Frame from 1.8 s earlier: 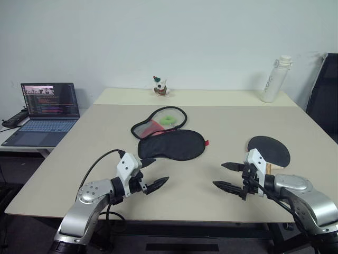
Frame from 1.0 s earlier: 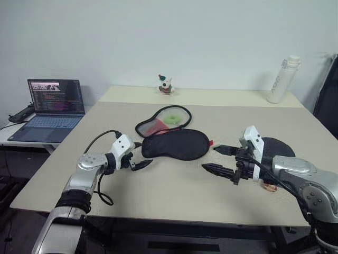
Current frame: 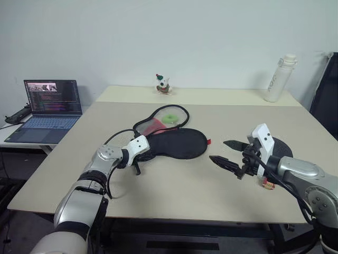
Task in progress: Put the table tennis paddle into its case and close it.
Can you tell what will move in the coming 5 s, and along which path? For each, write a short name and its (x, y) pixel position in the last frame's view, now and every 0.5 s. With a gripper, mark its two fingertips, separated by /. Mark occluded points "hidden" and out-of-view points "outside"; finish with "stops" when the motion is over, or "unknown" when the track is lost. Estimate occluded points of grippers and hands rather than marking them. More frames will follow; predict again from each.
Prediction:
black table tennis paddle: (271, 155) (270, 154) (267, 154) (264, 153) (262, 152) stops
red and black paddle case: (170, 133) (189, 136) (199, 139) (196, 141) (193, 140) (189, 142) (194, 153) (201, 155) (203, 153) stops
green plush ring zipper pull: (170, 119) (180, 124) (185, 127) (183, 128) (180, 128) (180, 129) (181, 131) stops
left gripper: (153, 153)/(156, 156) (184, 158)/(186, 161) (191, 160)/(194, 166) (168, 155)/(174, 166) (158, 148)/(165, 159) (160, 148)/(167, 159) (162, 150)/(168, 162) (163, 151)/(168, 164) (167, 150)/(172, 163) (173, 149)/(178, 163) (181, 146)/(186, 161)
right gripper: (223, 142)/(209, 156) (227, 143)/(213, 157) (231, 149)/(216, 160) (226, 157)/(212, 163) (206, 156)/(200, 159) (193, 158)/(190, 160) (203, 168)/(200, 171) (221, 169)/(219, 171) (237, 158)/(232, 164) (252, 148)/(242, 158) (266, 146)/(252, 159)

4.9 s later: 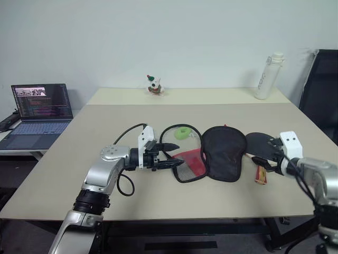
black table tennis paddle: (261, 152) (261, 152) (269, 146) (271, 137) (226, 132) (226, 138) (226, 143) (226, 146) (227, 146) (231, 146) (230, 146)
red and black paddle case: (204, 153) (204, 153) (205, 153) (205, 153) (204, 153) (205, 153) (205, 153) (205, 153) (206, 154) (211, 152) (222, 149)
left gripper: (180, 147)/(185, 161) (188, 142)/(191, 158) (186, 141)/(189, 156) (179, 142)/(183, 157) (177, 144)/(183, 159) (178, 144)/(183, 159) (178, 144)/(183, 158) (171, 147)/(175, 158) (158, 154)/(160, 156) (173, 152)/(175, 153) (210, 135)/(211, 137)
right gripper: (266, 143)/(251, 158) (266, 156)/(253, 162) (273, 157)/(264, 159) (274, 149)/(270, 150) (230, 147)/(226, 147) (230, 151)/(225, 152) (230, 156)/(225, 157) (232, 148)/(219, 155) (229, 133)/(215, 146) (239, 136)/(223, 149) (261, 139)/(244, 150)

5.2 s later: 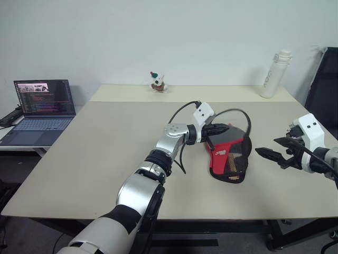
black table tennis paddle: (229, 146) (227, 146) (224, 146) (218, 146) (202, 153) (190, 162) (195, 167) (199, 170) stops
red and black paddle case: (229, 148) (227, 151) (224, 152) (217, 151) (201, 160) (189, 170) (195, 175) (198, 179) stops
green plush ring zipper pull: (186, 132) (185, 132) (183, 132) (178, 134) (169, 137) (163, 142) (166, 145) (168, 147) (166, 147) (166, 147) (165, 144)
left gripper: (228, 125)/(230, 128) (187, 141)/(188, 143) (174, 141)/(175, 143) (173, 139)/(174, 141) (170, 153)/(171, 155) (167, 168)/(167, 171) (169, 170)/(169, 172) (170, 170)/(170, 172) (158, 152)/(162, 158) (156, 139)/(169, 148) (159, 139)/(168, 146)
right gripper: (274, 140)/(255, 149) (261, 146)/(244, 151) (248, 152)/(232, 155) (228, 156)/(222, 159) (209, 165)/(206, 168) (198, 176)/(195, 179) (206, 184)/(204, 186) (218, 186)/(210, 195) (193, 151)/(180, 163) (192, 162)/(180, 174) (191, 163)/(179, 175)

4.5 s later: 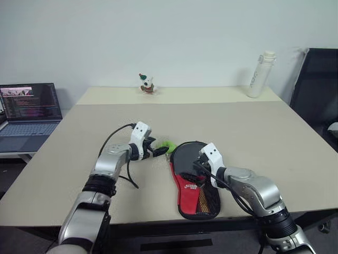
black table tennis paddle: (198, 170) (197, 171) (197, 171) (196, 171) (200, 173) stops
green plush ring zipper pull: (166, 147) (165, 144) (163, 140) (167, 132) hidden hidden (211, 147) (208, 144) stops
left gripper: (156, 139)/(169, 148) (159, 139)/(168, 146) (162, 139)/(167, 143) (168, 134)/(171, 136) (190, 131)/(193, 133) (203, 138)/(205, 140) (206, 142)/(208, 144) (196, 143)/(202, 151) (184, 150)/(189, 160) (187, 157)/(193, 167) (187, 161)/(192, 172)
right gripper: (192, 162)/(180, 174) (191, 163)/(179, 175) (191, 163)/(178, 176) (190, 169)/(177, 182) (191, 183)/(178, 197) (190, 188)/(177, 202) (188, 189)/(176, 202) (190, 182)/(179, 196) (199, 167)/(190, 184) (214, 143)/(201, 151) (215, 137)/(204, 142)

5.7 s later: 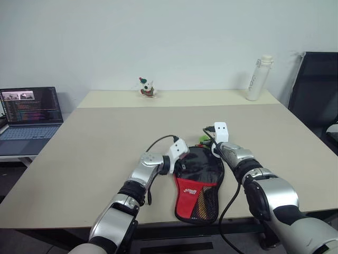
black table tennis paddle: (200, 175) (203, 175) (206, 175) (208, 178) (208, 182) (205, 181) (203, 180) (201, 180) (196, 176) (189, 173) (187, 173)
red and black paddle case: (199, 184) (202, 184) (205, 185) (206, 187) (206, 191) (203, 190) (201, 190) (199, 189) (195, 186) (188, 182) (186, 182)
green plush ring zipper pull: (208, 141) (224, 140) (246, 160) (250, 200) (237, 219) (224, 226) (223, 231) (224, 230) (225, 221) (225, 206) (224, 203)
left gripper: (197, 157)/(202, 170) (201, 159)/(206, 172) (205, 160)/(211, 172) (211, 161)/(217, 173) (213, 161)/(219, 173) (200, 156)/(205, 168) (177, 155)/(181, 171) (169, 162)/(174, 183) (169, 161)/(174, 183) (171, 162)/(177, 184) (176, 161)/(182, 181)
right gripper: (206, 140)/(202, 142) (222, 140)/(219, 141) (248, 159)/(246, 161) (249, 201)/(247, 204) (240, 220)/(238, 226) (231, 195)/(224, 202) (232, 161)/(218, 168) (226, 163)/(217, 167) (212, 157)/(209, 159) (201, 149)/(198, 152) (198, 145)/(193, 148)

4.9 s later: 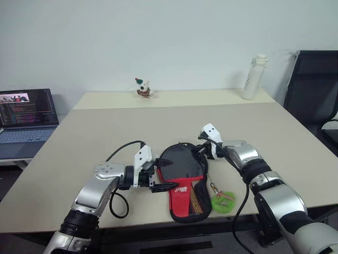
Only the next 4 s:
black table tennis paddle: (185, 173) (191, 173) (187, 173) (188, 173) (190, 174) (191, 175) stops
red and black paddle case: (185, 182) (191, 182) (186, 182) (188, 182) (189, 183) (190, 184) stops
green plush ring zipper pull: (223, 202) (229, 204) (225, 203) (228, 206) (231, 209) (232, 214) (226, 231) (219, 252) (210, 252)
left gripper: (173, 162)/(180, 184) (185, 153)/(193, 169) (189, 157)/(195, 174) (191, 159)/(196, 177) (192, 162)/(197, 180) (194, 164)/(199, 182) (196, 164)/(200, 183) stops
right gripper: (195, 148)/(192, 150) (210, 132)/(198, 139) (235, 182)/(223, 195) (236, 190)/(227, 200) (237, 198)/(230, 206) (234, 208)/(231, 213) (230, 226)/(227, 231) (226, 250)/(223, 253) (220, 251)/(217, 253)

